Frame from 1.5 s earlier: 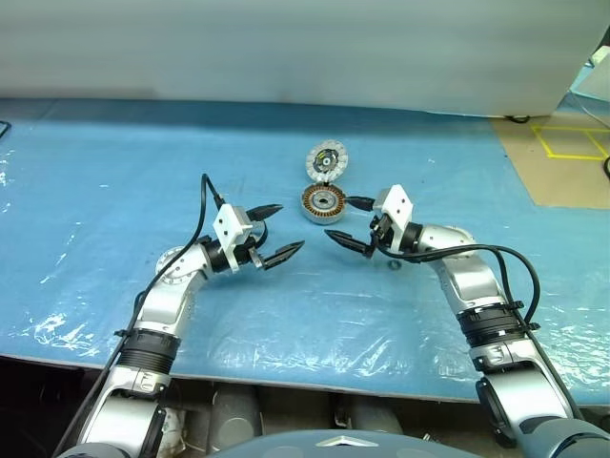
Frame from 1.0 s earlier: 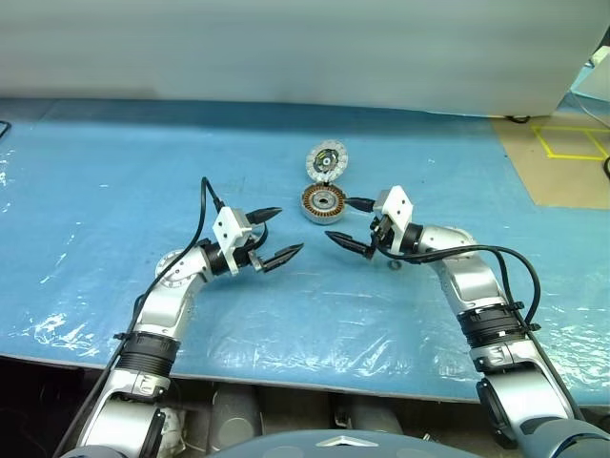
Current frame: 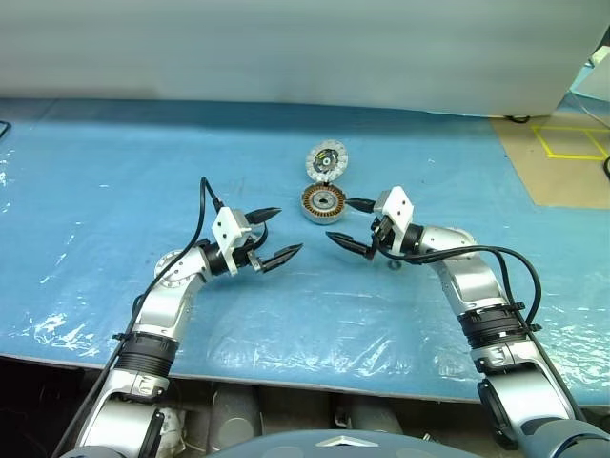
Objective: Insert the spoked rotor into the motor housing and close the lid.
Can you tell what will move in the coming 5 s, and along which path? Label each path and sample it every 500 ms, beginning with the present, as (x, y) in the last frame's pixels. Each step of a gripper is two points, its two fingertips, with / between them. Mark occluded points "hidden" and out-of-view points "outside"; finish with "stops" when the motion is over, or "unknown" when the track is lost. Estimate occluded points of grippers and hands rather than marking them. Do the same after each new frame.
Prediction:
motor housing with copper coils: (323, 203) (323, 203) (323, 203) (323, 203) (323, 203) (327, 201) (323, 233) (318, 245) stops
round silver lid: (327, 161) (327, 161) (327, 161) (327, 161) (327, 161) (343, 158) (326, 184) (331, 200) (337, 199) stops
left gripper: (281, 210)/(303, 244) (274, 213)/(296, 247) (267, 215)/(289, 249) (264, 217)/(286, 250) (265, 218)/(287, 251) (267, 219)/(289, 252) (267, 222)/(287, 256) (269, 225)/(291, 260) (274, 224)/(295, 260) (288, 228)/(305, 266) (289, 229)/(306, 267)
right gripper: (344, 201)/(325, 232) (337, 202)/(319, 231) (330, 203)/(314, 231) (326, 202)/(312, 228) (325, 202)/(316, 223) (326, 202)/(320, 219) (327, 242)/(321, 256) (314, 255)/(313, 269) (334, 225)/(331, 247) (396, 243)/(386, 259) (399, 252)/(390, 266)

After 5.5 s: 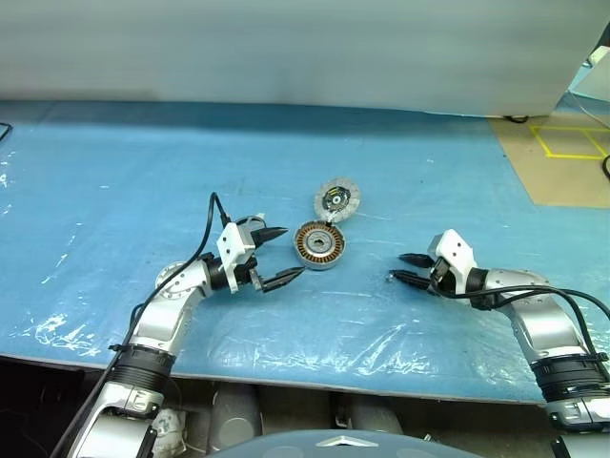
small metal ring: (391, 277) (394, 277) (394, 277) (394, 277) (394, 276) (395, 274) (395, 271) (395, 255) (403, 256) stops
right gripper: (397, 257)/(389, 272) (400, 246)/(390, 260) (405, 262)/(397, 275) (395, 284)/(389, 298) (390, 270)/(383, 283) (392, 252)/(384, 266) (390, 263)/(383, 278) (392, 265)/(386, 281) (390, 242)/(382, 257) (402, 244)/(393, 258) (405, 249)/(396, 263)

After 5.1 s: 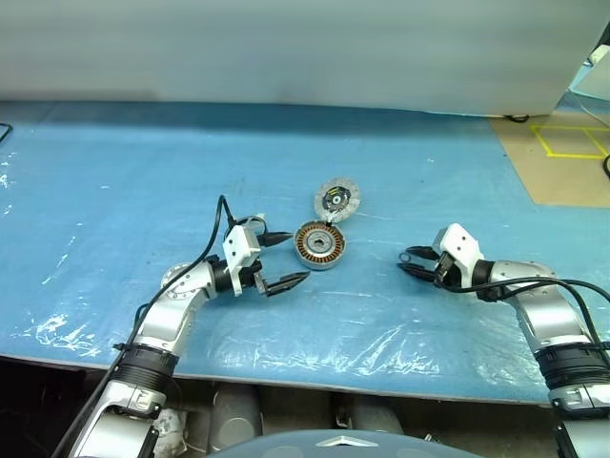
small metal ring: (404, 257) (404, 259) (346, 237) (326, 236) (317, 240) (317, 240) (318, 241) (319, 241) (320, 241) hidden hidden
left gripper: (294, 235)/(311, 272) (293, 235)/(310, 272) (283, 235)/(300, 272) (280, 236)/(298, 272) (280, 236)/(299, 272) (281, 237)/(299, 272) (281, 237)/(300, 273) (282, 238)/(301, 274) (283, 239)/(301, 274) (261, 227)/(280, 258) (234, 213)/(253, 239)
right gripper: (405, 250)/(396, 264) (403, 254)/(397, 262) (346, 232)/(342, 242) (325, 232)/(321, 239) (315, 235)/(313, 243) (315, 236)/(313, 244) (316, 236)/(313, 244) (317, 237)/(315, 244) (325, 225)/(322, 233) (317, 228)/(314, 233) (306, 231)/(304, 236)

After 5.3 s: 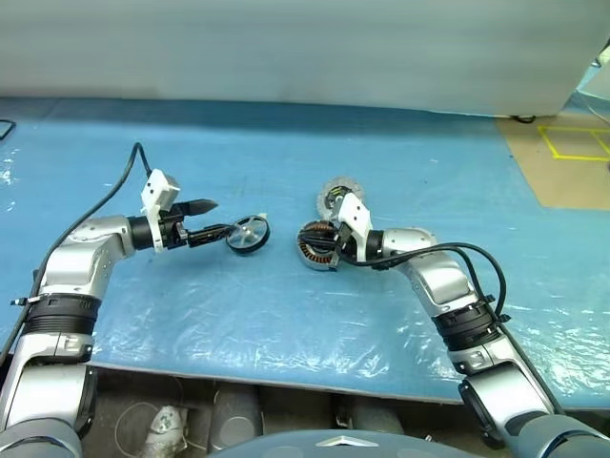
spoked rotor: (247, 234) (247, 234) (247, 234) (249, 232) (249, 232) (252, 232) (254, 233) (259, 235) (281, 224) (319, 214) (324, 231)
left gripper: (218, 204)/(236, 227) (233, 214)/(246, 239) (245, 213)/(254, 239) (250, 217)/(257, 242) (248, 209)/(257, 233) (250, 218)/(255, 229) (254, 219)/(258, 234) (259, 224)/(262, 236) (280, 217)/(282, 226) (319, 208)/(318, 217) (323, 224)/(321, 234)
right gripper: (300, 233)/(298, 238) (301, 237)/(300, 241) (312, 242)/(310, 247) (317, 244)/(315, 249) (319, 246)/(317, 250) (320, 245)/(318, 249) (321, 245)/(319, 249) (323, 243)/(321, 247) (338, 240)/(337, 243) (355, 240)/(354, 243) (359, 241)/(358, 243)

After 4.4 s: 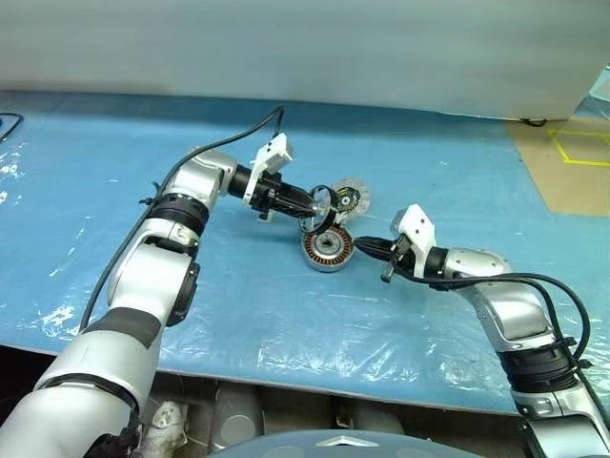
round silver lid: (346, 200) (348, 200) (342, 199) (341, 198) (341, 199) (339, 198) (343, 198) (342, 198) (340, 198) (337, 197) (325, 194)
spoked rotor: (318, 210) (323, 229) (327, 239) (329, 242) (330, 242) (328, 242) (331, 242) (329, 242) (328, 242) (326, 242) (323, 240)
left gripper: (317, 204)/(316, 213) (324, 223)/(322, 232) (320, 225)/(317, 241) (328, 212)/(325, 222) (338, 217)/(336, 221) (330, 192)/(329, 195) (289, 173)/(288, 176) (335, 185)/(335, 189) (329, 188)/(329, 191) (299, 203)/(299, 206) (269, 233)/(270, 236)
right gripper: (354, 239)/(353, 242) (358, 240)/(357, 243) (359, 241)/(358, 244) (359, 240)/(358, 243) (359, 237)/(358, 240) (358, 234)/(357, 237) (355, 231)/(354, 234) (354, 233)/(353, 236) (371, 209)/(369, 212) (364, 192)/(362, 195) (345, 190)/(343, 194)

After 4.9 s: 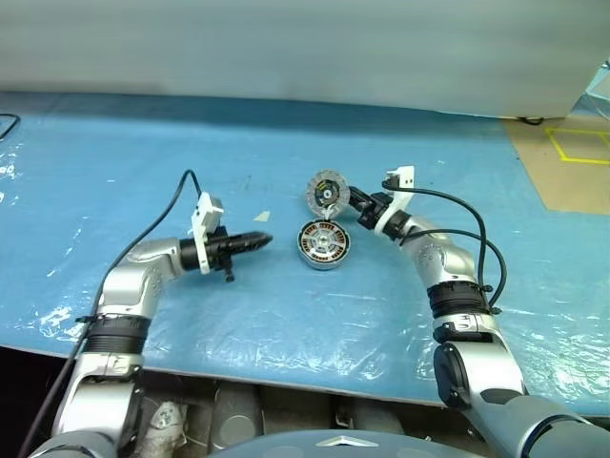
round silver lid: (328, 194) (312, 196) (297, 198) (289, 199) (296, 198) (312, 196) (324, 202) (337, 225) (336, 225) (334, 225) (330, 225)
left gripper: (272, 236)/(273, 239) (257, 221)/(258, 224) (242, 206)/(243, 209) (246, 191)/(247, 194) (278, 179)/(279, 182) (300, 181)/(301, 184) (318, 192)/(318, 196) (326, 231)/(327, 234) (308, 210)/(309, 212) (287, 235)/(288, 238) (284, 235)/(285, 238)
right gripper: (346, 187)/(344, 191) (339, 202)/(337, 206) (331, 218)/(329, 222) (329, 233)/(327, 237) (340, 245)/(338, 248) (357, 244)/(355, 247) (366, 245)/(364, 248) (382, 232)/(380, 235) (348, 210)/(343, 217) (338, 205)/(316, 229) (333, 208)/(314, 231)

